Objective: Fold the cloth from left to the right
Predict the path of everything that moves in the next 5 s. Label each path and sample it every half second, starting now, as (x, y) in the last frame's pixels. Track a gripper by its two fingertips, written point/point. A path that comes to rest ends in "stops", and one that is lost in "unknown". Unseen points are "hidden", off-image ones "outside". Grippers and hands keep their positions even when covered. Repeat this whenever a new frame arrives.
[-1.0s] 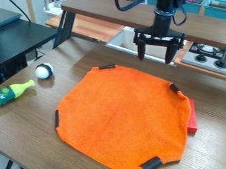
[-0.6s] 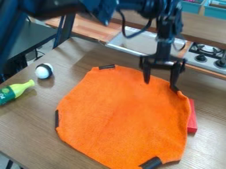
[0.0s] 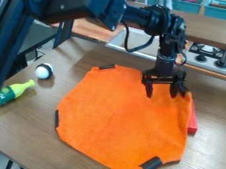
orange cloth: (125, 116) (125, 116) (125, 116) (125, 116) (124, 117) (123, 117) (122, 116) (118, 117) (113, 119) (107, 119) (102, 118)
red rectangular block: (188, 115) (188, 115) (188, 115) (187, 116) (187, 118) (187, 120) (187, 122) stops
black robot gripper: (149, 97)/(173, 97) (156, 92)/(181, 91) (163, 88)/(187, 85) (168, 90)/(190, 88) (172, 94)/(187, 92) (176, 97)/(185, 96) (173, 92)/(178, 92) (155, 95)/(160, 94) (126, 101)/(132, 100) (97, 99)/(103, 98) (79, 103)/(85, 103)

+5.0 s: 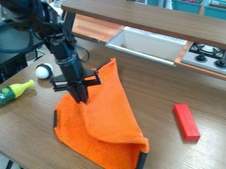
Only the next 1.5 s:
orange cloth: (102, 118) (98, 118) (95, 119) (92, 120)
black robot gripper: (79, 103)/(85, 103) (67, 105)/(75, 105) (56, 105)/(70, 104) (45, 104)/(64, 104)

